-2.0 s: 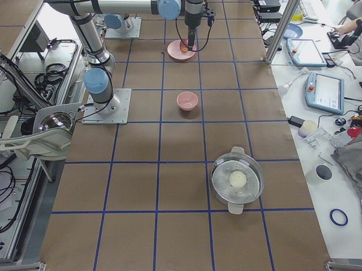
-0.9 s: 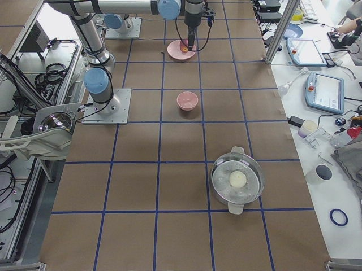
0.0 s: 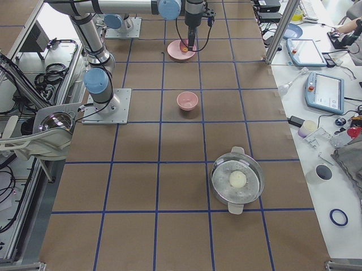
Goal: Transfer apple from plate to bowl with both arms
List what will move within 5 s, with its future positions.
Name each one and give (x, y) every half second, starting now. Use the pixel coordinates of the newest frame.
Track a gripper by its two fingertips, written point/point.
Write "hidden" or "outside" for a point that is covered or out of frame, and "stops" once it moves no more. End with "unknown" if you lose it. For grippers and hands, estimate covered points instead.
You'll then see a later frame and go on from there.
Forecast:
pink bowl: (187, 101) (187, 101) (187, 101) (187, 101) (187, 101) (187, 101) (187, 101) (187, 101) (187, 91) (186, 80) (186, 70)
left gripper: outside outside outside outside outside (188, 41)/(188, 35) (187, 49)/(187, 43) (186, 49)/(186, 44) (188, 45)/(188, 40) (190, 41)/(190, 36) (193, 36)/(193, 31)
right gripper: (191, 50)/(191, 43) (191, 51)/(191, 44) (191, 52)/(191, 46) (193, 64)/(193, 57) (196, 87)/(196, 81) (198, 109)/(198, 102) (194, 115)/(193, 107) (193, 112)/(192, 108) (192, 102)/(192, 99) (191, 91)/(191, 88) (190, 81)/(190, 77)

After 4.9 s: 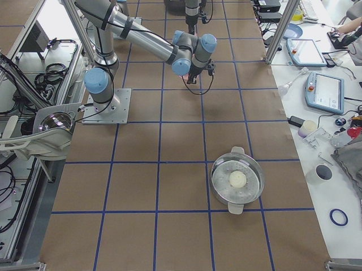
red apple: hidden (193, 29) hidden hidden hidden hidden (186, 60) (186, 66) (186, 69) stops
pink bowl: (186, 72) (184, 64) (185, 66) (186, 68) (187, 71) stops
left gripper: (192, 38)/(192, 33) (195, 32)/(195, 27) (194, 33)/(194, 28) (192, 35)/(192, 30) (191, 37)/(191, 32) (189, 50)/(189, 45) (188, 63)/(188, 58) (189, 69)/(188, 64) (189, 72)/(188, 65) (189, 64)/(188, 57) (189, 52)/(188, 45)
right gripper: (191, 83)/(191, 80) (188, 75)/(188, 72) (189, 76)/(189, 71) (190, 78)/(190, 72) (192, 80)/(192, 73) (198, 74)/(198, 67) (203, 67)/(203, 60) (204, 65)/(204, 58) stops

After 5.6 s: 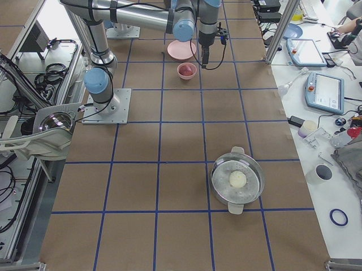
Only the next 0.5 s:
left gripper: (189, 38)/(188, 32) (189, 20)/(189, 13)

